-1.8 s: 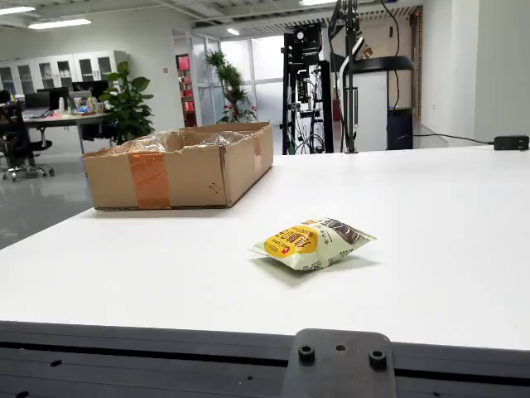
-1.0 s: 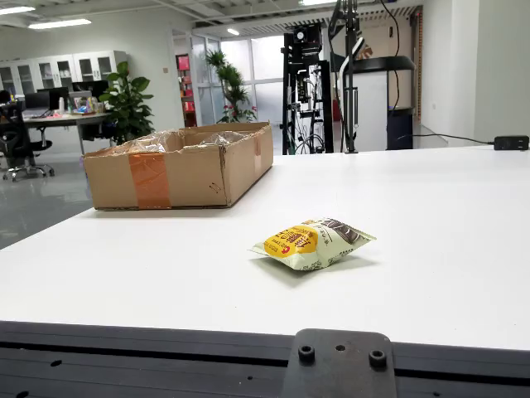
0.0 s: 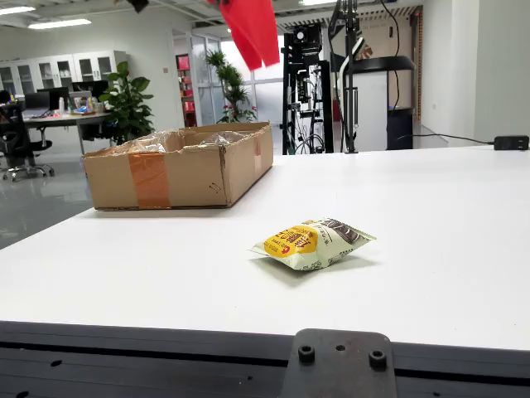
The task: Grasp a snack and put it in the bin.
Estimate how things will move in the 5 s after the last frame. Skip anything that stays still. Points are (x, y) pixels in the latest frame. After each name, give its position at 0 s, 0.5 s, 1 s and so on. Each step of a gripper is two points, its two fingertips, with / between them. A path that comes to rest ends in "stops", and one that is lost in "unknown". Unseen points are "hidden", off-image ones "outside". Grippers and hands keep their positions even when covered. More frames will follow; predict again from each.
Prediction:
yellow and pale green snack bag: (313, 244) (313, 244) (313, 244) (313, 244) (315, 241) (320, 214) (289, 119) (242, 68) (195, 54) (172, 40) (179, 55)
red two-finger gripper: (272, 64)/(255, 68) (311, 153)/(288, 145) (332, 215)/(306, 197) (324, 237)/(299, 217) (316, 252)/(296, 233) (317, 232)/(306, 219) (287, 135)/(281, 127) (239, 82)/(236, 76) (190, 68)/(190, 63) (168, 54)/(170, 52) (176, 69)/(177, 66)

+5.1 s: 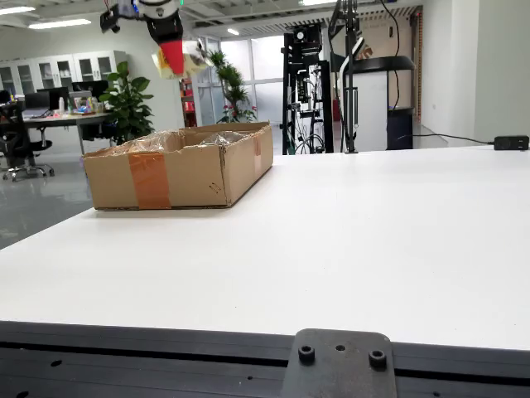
yellow and pale green snack bag: (181, 60) (197, 135) stops
red two-finger gripper: (179, 74)/(180, 70) (185, 92)/(188, 89) (221, 82)/(221, 79) (260, 46)/(257, 44) (300, 11)/(294, 10) outside outside outside outside outside outside

